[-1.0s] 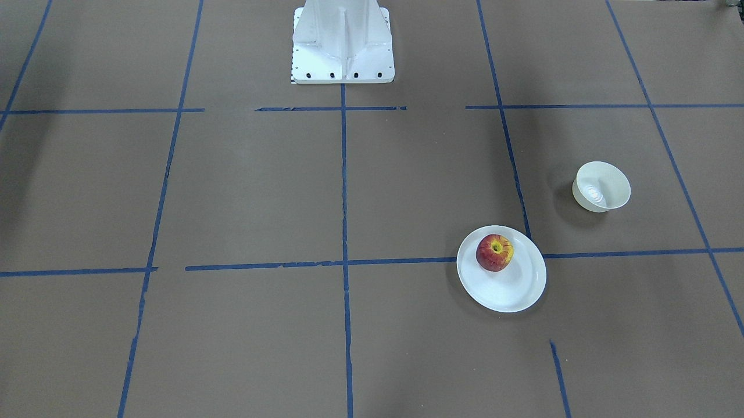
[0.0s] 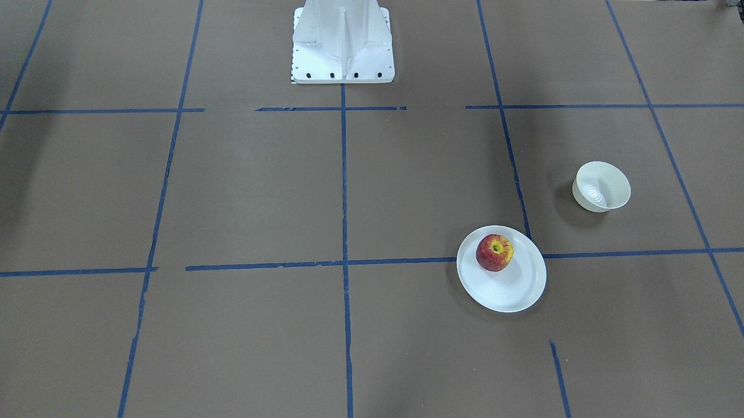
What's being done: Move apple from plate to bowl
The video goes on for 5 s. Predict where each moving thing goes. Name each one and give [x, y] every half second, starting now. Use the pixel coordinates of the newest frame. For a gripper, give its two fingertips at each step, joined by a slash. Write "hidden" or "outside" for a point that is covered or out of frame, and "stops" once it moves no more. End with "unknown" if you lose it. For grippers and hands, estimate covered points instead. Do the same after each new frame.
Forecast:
red-yellow apple: [494, 252] [494, 252] [494, 252] [494, 252] [494, 252] [494, 252] [494, 252] [513, 251] [543, 240] [598, 202] [629, 180]
robot's left gripper: outside outside [662, 216]/[611, 214] [558, 240]/[514, 241] [522, 251]/[481, 255] [518, 259]/[479, 264] [514, 257]/[475, 262] [516, 259]/[485, 263] [570, 237]/[535, 238] [631, 189]/[595, 187] [647, 188]/[614, 189]

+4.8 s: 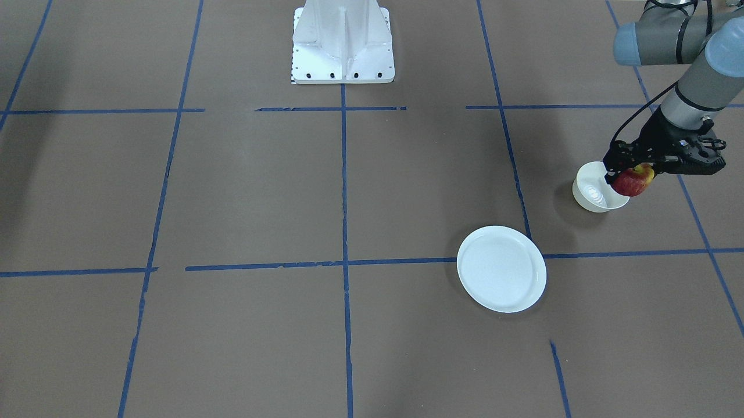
red-yellow apple: [632, 179] [623, 181] [613, 184] [606, 186] stops
robot's left gripper: [644, 184]/[610, 184] [638, 192]/[607, 194] [624, 189]/[594, 190] [626, 187]/[590, 188] [629, 186]/[590, 186] [693, 188]/[647, 184] outside outside outside stops

